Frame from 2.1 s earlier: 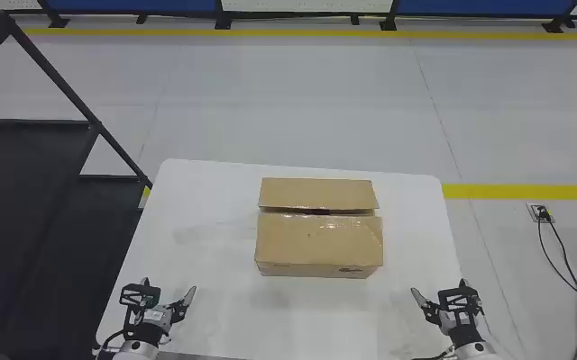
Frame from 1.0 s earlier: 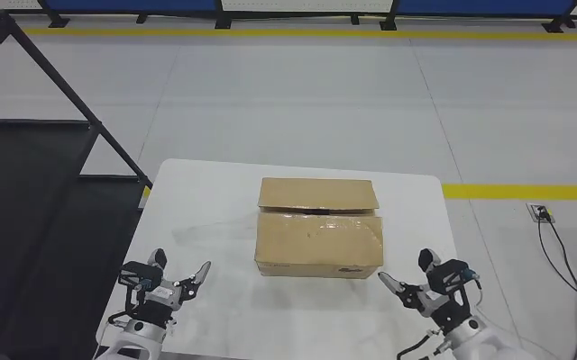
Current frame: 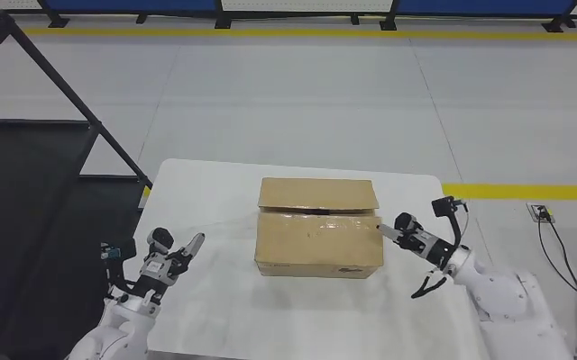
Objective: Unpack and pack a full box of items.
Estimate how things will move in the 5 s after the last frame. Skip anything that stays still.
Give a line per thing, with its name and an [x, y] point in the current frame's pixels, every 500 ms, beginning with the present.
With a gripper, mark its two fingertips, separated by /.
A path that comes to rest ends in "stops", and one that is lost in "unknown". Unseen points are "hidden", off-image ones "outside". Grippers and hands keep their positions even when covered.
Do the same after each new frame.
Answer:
robot's left gripper: [161, 231]/[204, 236] [173, 240]/[215, 246] [184, 240]/[226, 248] [214, 246]/[256, 270] [227, 256]/[267, 283] stops
robot's right gripper: [377, 228]/[399, 219] [374, 233]/[380, 218] [391, 269]/[381, 235] [368, 311]/[371, 274] [382, 264]/[374, 251] [371, 228]/[362, 241] [365, 186]/[356, 209] [363, 161]/[355, 186] [366, 141]/[354, 171] [345, 127]/[347, 162] [344, 130]/[355, 164]

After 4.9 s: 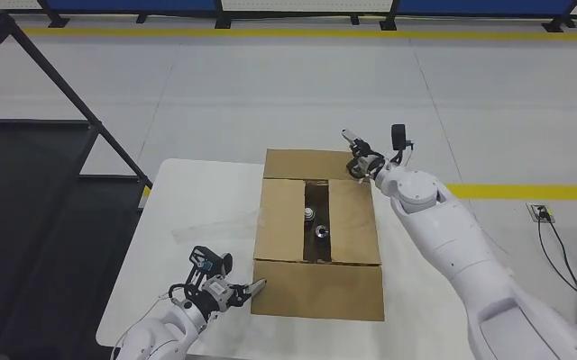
robot's left gripper: [227, 256]/[267, 283] [227, 258]/[267, 286] [195, 239]/[233, 266] [169, 232]/[206, 247] [183, 235]/[219, 251] [212, 244]/[249, 272] [233, 238]/[276, 268] [229, 226]/[276, 248] [205, 228]/[251, 245] [185, 229]/[230, 238] [164, 235]/[208, 237]
robot's right gripper: [344, 129]/[353, 163] [352, 127]/[360, 162] [328, 143]/[332, 169] [312, 164]/[322, 186] [291, 186]/[310, 207] [291, 181]/[299, 205] [279, 172]/[285, 197] [268, 177]/[275, 199] [273, 175]/[279, 198] [269, 178]/[278, 203] [274, 178]/[281, 203]

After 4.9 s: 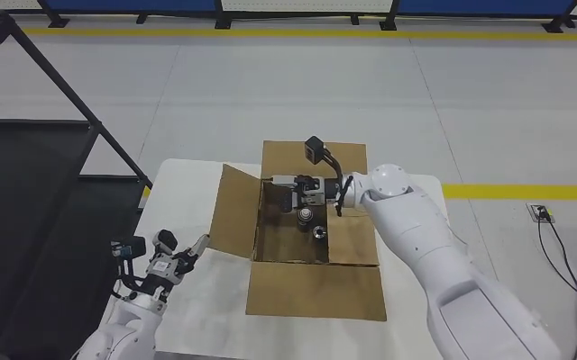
robot's left gripper: [165, 233]/[209, 236] [170, 242]/[214, 244] [168, 247]/[212, 249] [166, 243]/[210, 246] [147, 216]/[199, 233] [237, 208]/[280, 236] [274, 214]/[313, 238] [305, 225]/[344, 238] [327, 226]/[364, 236] [350, 211]/[389, 224] [388, 217]/[430, 242]
robot's right gripper: [273, 178]/[280, 203] [279, 176]/[285, 202] [283, 175]/[288, 201] [289, 175]/[293, 198] [307, 170]/[310, 186] [375, 181]/[365, 189] [393, 195]/[379, 200] [420, 207]/[403, 204] [453, 220]/[429, 214] [471, 211]/[442, 206] [553, 229]/[509, 218]

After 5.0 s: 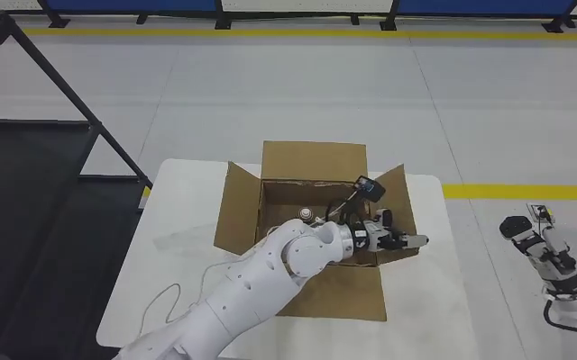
purple spray can: [305, 220] [305, 220] [305, 220] [305, 220] [305, 220] [305, 220] [305, 220] [305, 220] [305, 220] [304, 219] [346, 205]
robot's left gripper: [388, 217]/[430, 242] [394, 225]/[440, 246] [391, 227]/[438, 241] [395, 211]/[439, 220] [340, 152]/[363, 157] [207, 192]/[212, 208] [188, 204]/[191, 220] [135, 212]/[120, 211] [113, 220]/[92, 219] stops
robot's right gripper: [553, 229]/[509, 218] [563, 241]/[518, 231] [558, 233]/[514, 226] [554, 228]/[511, 221] [498, 204]/[472, 193] [361, 199]/[377, 186] [343, 203]/[365, 190] [302, 236]/[333, 203] [286, 231]/[317, 204] [291, 222]/[309, 209] [292, 203]/[301, 195]

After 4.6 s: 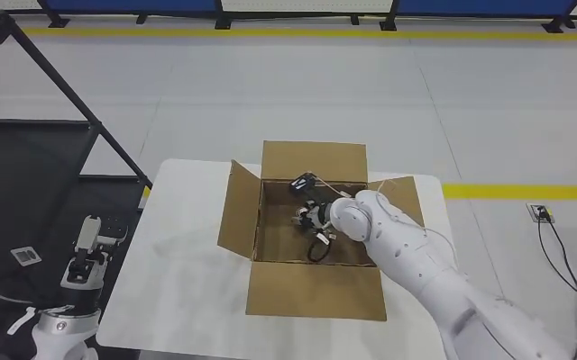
purple spray can: [304, 219] [356, 202] [408, 184] [445, 229] [437, 240] [436, 240] hidden hidden [436, 240] [436, 240] hidden
silver metal cylinder: [319, 234] [319, 234] [319, 234] [319, 234] [319, 234] [319, 234] [319, 234] [319, 234] [319, 234] [319, 232] [316, 202]
robot's right gripper: [294, 219]/[304, 211] [297, 200]/[306, 192] [404, 181]/[417, 179] [445, 224]/[457, 224] [433, 235]/[445, 236] [420, 228]/[463, 231] [394, 205]/[444, 189] [296, 240]/[328, 210] [299, 238]/[335, 217] [309, 238]/[326, 228] [312, 202]/[319, 198]

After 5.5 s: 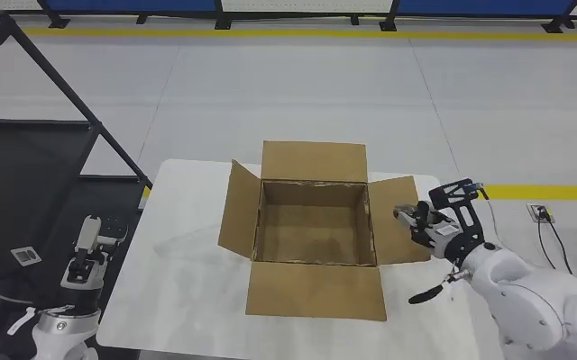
brown cardboard box: [316, 229] [316, 229] [316, 229] [316, 229] [316, 229] [316, 229] [315, 230] [312, 231] [310, 232] [306, 235] [303, 238]
silver metal cylinder: [403, 212] [456, 267] [439, 271] [433, 271] stops
robot's right gripper: [401, 212]/[411, 209] [455, 265]/[465, 265] [435, 270]/[444, 270] [425, 267]/[439, 268] [422, 262]/[456, 265] [437, 237]/[476, 241] [421, 215]/[437, 219] [415, 213]/[416, 214] [408, 216]/[409, 216] [401, 218]/[401, 218] [408, 224]/[414, 225]

